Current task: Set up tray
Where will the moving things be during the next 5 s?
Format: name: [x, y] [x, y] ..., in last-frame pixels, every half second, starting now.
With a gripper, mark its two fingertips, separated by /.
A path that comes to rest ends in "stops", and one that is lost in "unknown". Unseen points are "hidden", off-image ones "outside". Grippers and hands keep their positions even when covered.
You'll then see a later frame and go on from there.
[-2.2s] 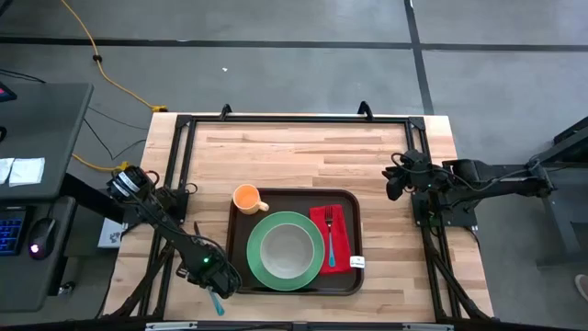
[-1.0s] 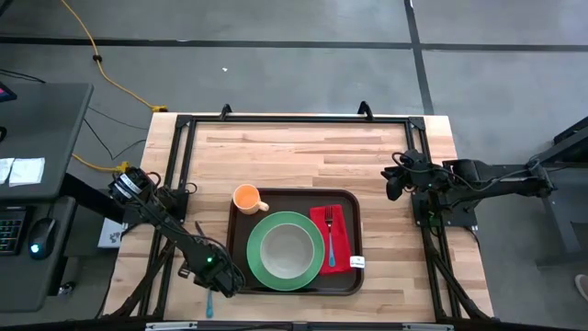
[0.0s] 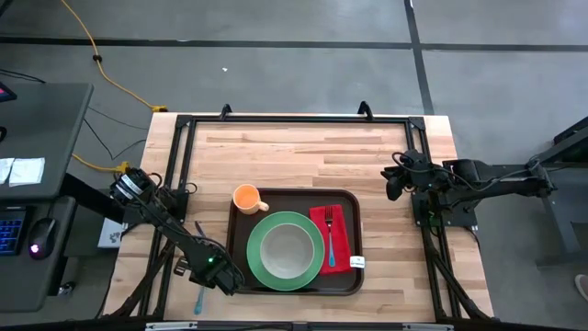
spoon with blue handle: [204, 282] [202, 282] [201, 281] [198, 280] [196, 275] [194, 270] [198, 268] [200, 264] [197, 261] [198, 257] [212, 256]
robot's left gripper: [197, 281]/[202, 283] [199, 280]/[202, 282] [198, 279]/[200, 280] [196, 278]/[197, 279] [194, 273]/[194, 273] [193, 272]/[193, 272] [196, 273]/[196, 273] [202, 266]/[202, 266] [195, 259]/[195, 259] [198, 258]/[198, 258] [208, 259]/[208, 259]

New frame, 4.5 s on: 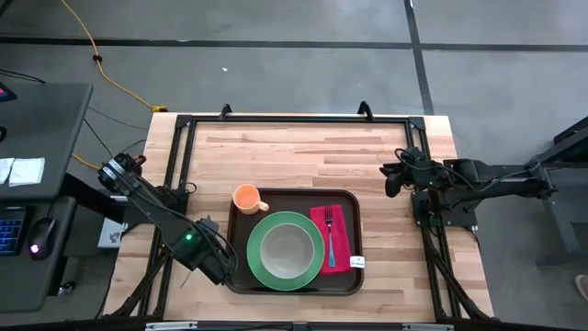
spoon with blue handle: [198, 257] [212, 256] [245, 245] [281, 230] [305, 220] [317, 212] [324, 205] [327, 202] stops
robot's left gripper: [198, 258]/[198, 258] [208, 259]/[208, 259] [241, 244]/[241, 244] [281, 230]/[281, 230] [308, 222]/[308, 222] [314, 218]/[314, 218] [326, 209]/[326, 209] [326, 206]/[326, 206] [327, 206]/[327, 206] [328, 202]/[328, 202] [326, 202]/[326, 202]
robot's right gripper: [380, 169]/[383, 166] [385, 172]/[388, 169] [386, 174]/[390, 171] [386, 173]/[390, 169] [386, 171]/[389, 168] [375, 177]/[378, 174] [368, 187]/[370, 184] [359, 197]/[360, 193] [353, 199]/[353, 195] [348, 200]/[349, 196] [340, 202]/[340, 196]

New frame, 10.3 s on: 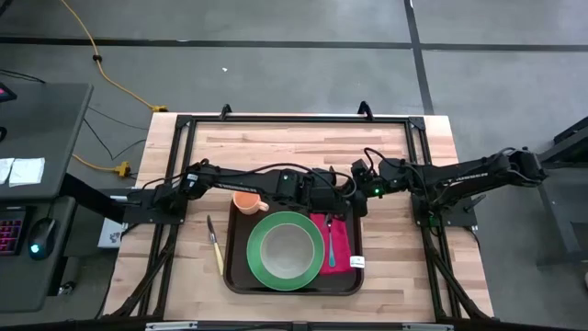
spoon with blue handle: [328, 198] [328, 198] [328, 198] [329, 198] [330, 198] [330, 198] [330, 198] [330, 198] [331, 199] [335, 206] [341, 216]
robot's left gripper: [329, 201]/[329, 201] [329, 201]/[329, 201] [328, 201]/[330, 202] [328, 204]/[330, 205] [326, 205]/[328, 206] [327, 206]/[329, 207] [327, 207]/[329, 208] [324, 206]/[332, 210] [311, 209]/[323, 216] [306, 210]/[318, 218] [298, 214]/[311, 222]
robot's right gripper: [329, 195]/[329, 195] [329, 195]/[329, 195] [329, 195]/[329, 195] [329, 196]/[329, 196] [329, 195]/[329, 195] [329, 195]/[329, 195] [329, 196]/[329, 196] [329, 195]/[329, 195] [330, 196]/[330, 196] [333, 202]/[333, 202] [339, 214]/[339, 214]

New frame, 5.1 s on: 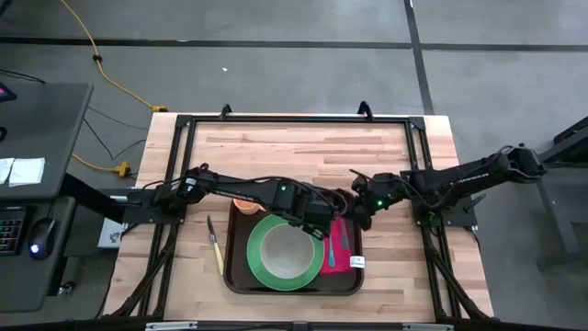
spoon with blue handle: [342, 218] [340, 226] [338, 233] [332, 235] [328, 238] [325, 238] stops
robot's left gripper: [298, 214]/[310, 222] [290, 215]/[301, 224] [290, 215]/[302, 224] [291, 214]/[302, 224] [290, 217]/[300, 228] [290, 217]/[300, 228] [291, 217]/[299, 229] [289, 217]/[297, 230] [290, 207]/[298, 220] stops
robot's right gripper: [340, 216]/[340, 216] [338, 223]/[338, 223] [337, 227]/[337, 227] [332, 232]/[332, 232] [329, 234]/[329, 234] [329, 233]/[329, 233] [331, 224]/[331, 224] [332, 220]/[332, 220] [342, 202]/[342, 202] [352, 190]/[352, 190] [364, 181]/[364, 181]

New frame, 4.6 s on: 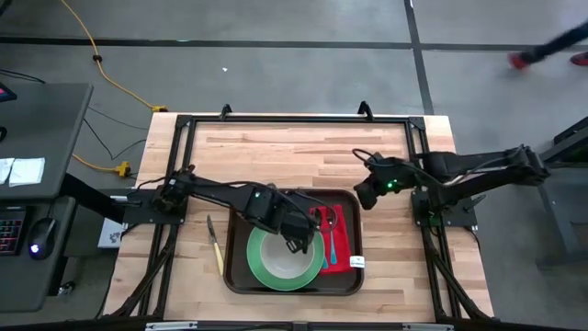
robot's left gripper: [287, 210]/[296, 223] [288, 207]/[296, 221] [287, 197]/[295, 211] [263, 180]/[272, 193] [245, 172]/[255, 184] [231, 172]/[241, 183] [222, 182]/[232, 192] [215, 191]/[225, 201] [208, 210]/[218, 219] [200, 223]/[211, 232] [201, 230]/[212, 236]
robot's right gripper: [354, 188]/[354, 188] [366, 180]/[366, 180] stops

